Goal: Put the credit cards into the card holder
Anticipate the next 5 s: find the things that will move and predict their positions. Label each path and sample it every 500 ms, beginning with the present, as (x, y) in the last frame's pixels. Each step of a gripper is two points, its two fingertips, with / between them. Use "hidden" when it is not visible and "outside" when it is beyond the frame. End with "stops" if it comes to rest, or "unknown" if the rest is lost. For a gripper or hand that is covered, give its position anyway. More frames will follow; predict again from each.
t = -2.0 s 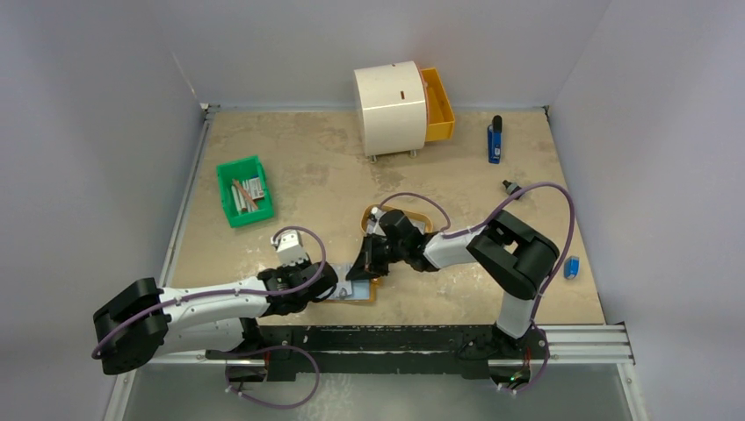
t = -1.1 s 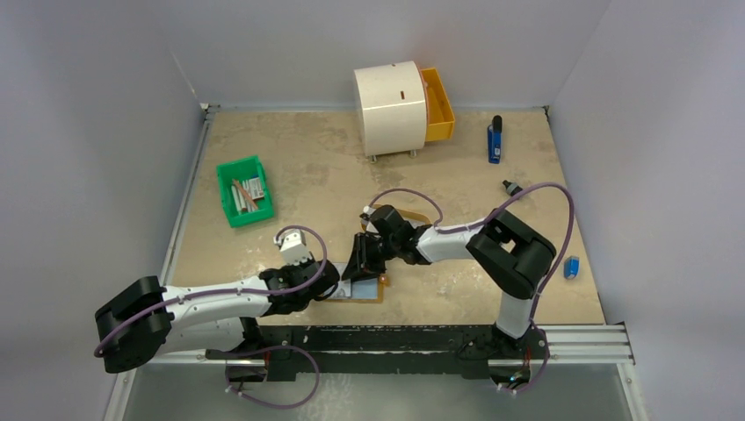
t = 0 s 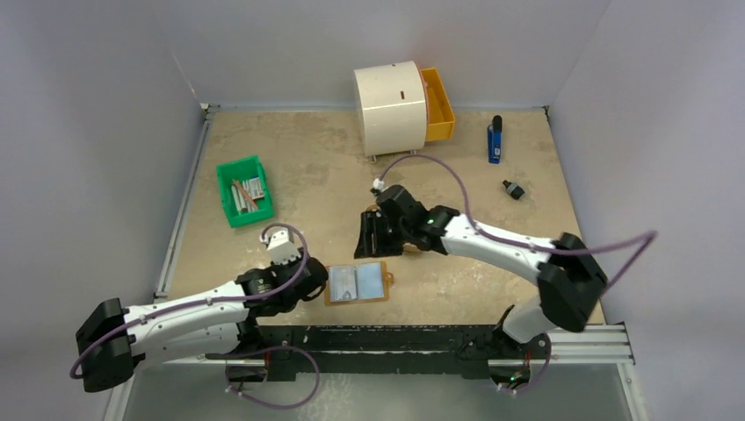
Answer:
robot's left gripper: (306, 275)/(318, 270) (306, 257)/(324, 251) (309, 261)/(326, 256) (309, 262)/(326, 257) stops
robot's right gripper: (357, 254)/(373, 253) (391, 225)/(404, 229) (389, 224)/(401, 229) (386, 222)/(394, 226) (391, 224)/(396, 227) (395, 226)/(398, 228) (391, 224)/(396, 226) (387, 222)/(397, 227) (390, 224)/(394, 227) (394, 225)/(397, 227) (395, 226)/(398, 227)

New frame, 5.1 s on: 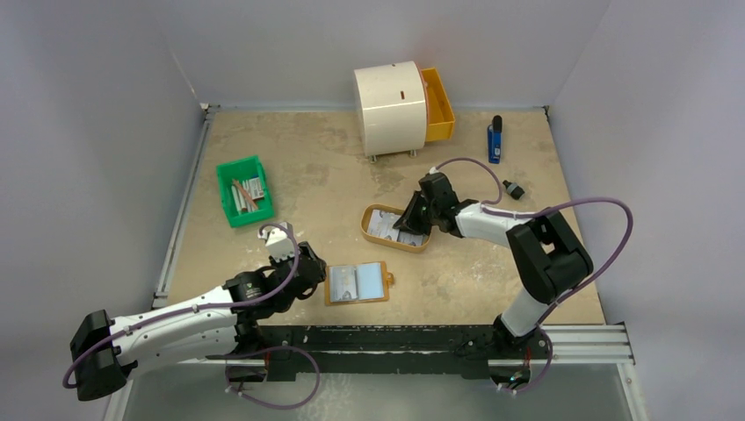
silver credit card: (406, 234) (403, 231) (400, 226) (395, 219) (392, 232) (392, 273) (392, 291) stops
robot's left gripper: (308, 267)/(324, 262) (309, 267)/(324, 262) (309, 266)/(324, 261) (308, 266)/(323, 261) (319, 265)/(335, 261) (340, 267)/(356, 265) stops
robot's right gripper: (396, 226)/(398, 227) (396, 223)/(396, 223) (396, 219)/(396, 219) (396, 212)/(396, 212) (383, 234)/(383, 234) (396, 280)/(396, 280) (394, 282)/(394, 282) (393, 284)/(393, 284) stops

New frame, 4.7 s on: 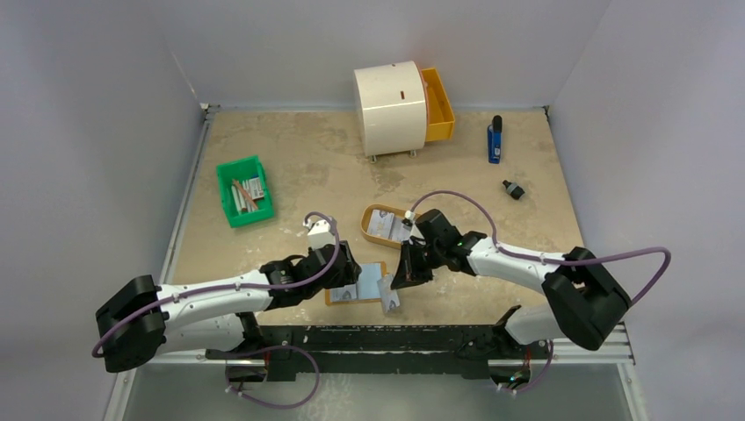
orange card holder with clear sleeves: (357, 283) (357, 283) (356, 283) (355, 283) (354, 283) (351, 284) (350, 283) (347, 284) stops
silver credit card: (342, 284) (342, 284) (342, 284) (341, 284) (339, 285) (336, 286) (335, 285) (332, 285) stops
silver credit card: (390, 294) (387, 294) (385, 294) (385, 295) (385, 295) (379, 295) (373, 298) (367, 296) (360, 293) (361, 292) (366, 300)
robot's left gripper: (344, 270)/(359, 268) (344, 273)/(359, 271) (354, 266)/(368, 265) (352, 271)/(362, 270) (349, 270)/(353, 270) (347, 270)/(351, 270) (348, 269)/(351, 269) (342, 264)/(355, 263) (340, 267)/(350, 266) (332, 270)/(342, 269) (332, 270)/(339, 269)
robot's right gripper: (392, 286)/(392, 286) (388, 287)/(388, 287) (387, 287)/(387, 287) (385, 287)/(385, 287) (388, 288)/(388, 288) (382, 287)/(382, 287) (375, 290)/(375, 290) (370, 286)/(370, 286) (361, 286)/(361, 286) (362, 286)/(362, 286) (370, 292)/(370, 292)

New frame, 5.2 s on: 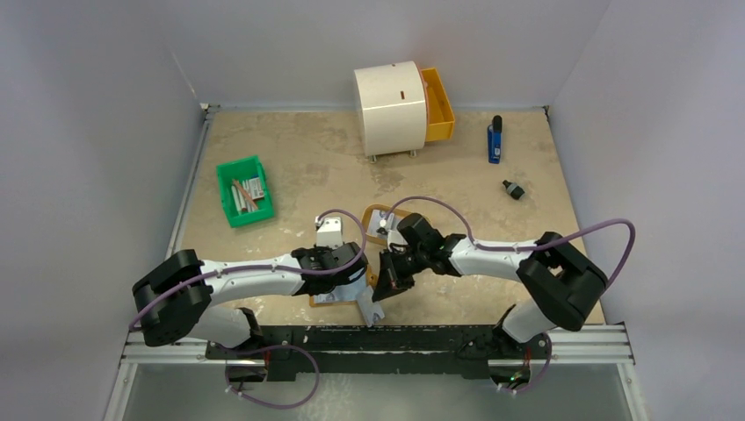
silver credit card: (370, 307) (363, 305) (352, 297) (341, 290) (348, 290) (353, 289) stops
robot's left gripper: (332, 270)/(339, 269) (332, 270)/(339, 269) (327, 267)/(339, 266) (315, 259)/(328, 257) (320, 269)/(326, 268) (318, 274)/(322, 274) stops
robot's right gripper: (373, 299)/(373, 299) (367, 299)/(367, 299) (355, 286)/(355, 286) (345, 283)/(345, 283) (347, 285)/(347, 285) (360, 281)/(360, 281) (357, 280)/(357, 280) stops

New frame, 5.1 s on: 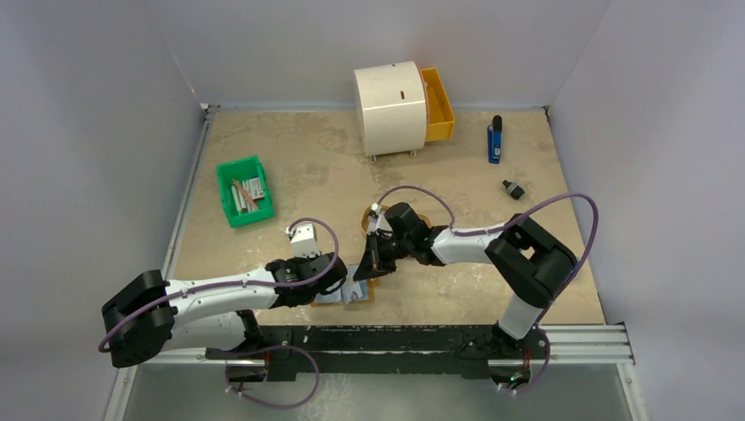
silver credit card: (353, 286) (353, 287) (353, 288) (351, 288) (347, 287) (343, 285) (339, 284) (336, 283) stops
robot's left gripper: (318, 274)/(321, 274) (318, 274)/(321, 274) (318, 274)/(321, 274) (318, 275)/(321, 274) (318, 275)/(320, 274) (309, 275)/(311, 274) (305, 282)/(306, 282) stops

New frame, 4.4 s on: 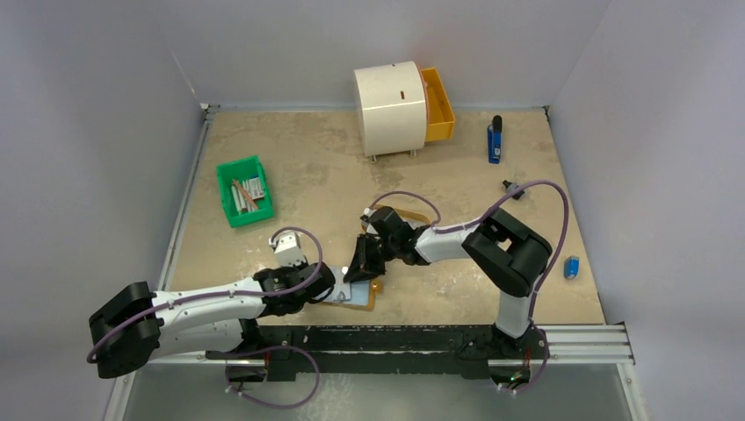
robot's left gripper: (310, 281)/(311, 280) (310, 281)/(312, 281) (311, 282)/(313, 281) (311, 283)/(312, 283) (306, 285)/(307, 284) (310, 283)/(311, 282) (312, 282)/(313, 281) (308, 282)/(310, 282) (298, 275)/(313, 268) (304, 263)/(323, 257) (300, 279)/(318, 272)
robot's right gripper: (345, 280)/(346, 281) (343, 279)/(343, 279) (338, 279)/(344, 281) (341, 274)/(350, 276) (352, 283)/(353, 284) (348, 282)/(349, 282) (346, 283)/(347, 283) (341, 275)/(351, 274) (365, 256)/(380, 252) (383, 266)/(405, 259) (366, 270)/(388, 265)

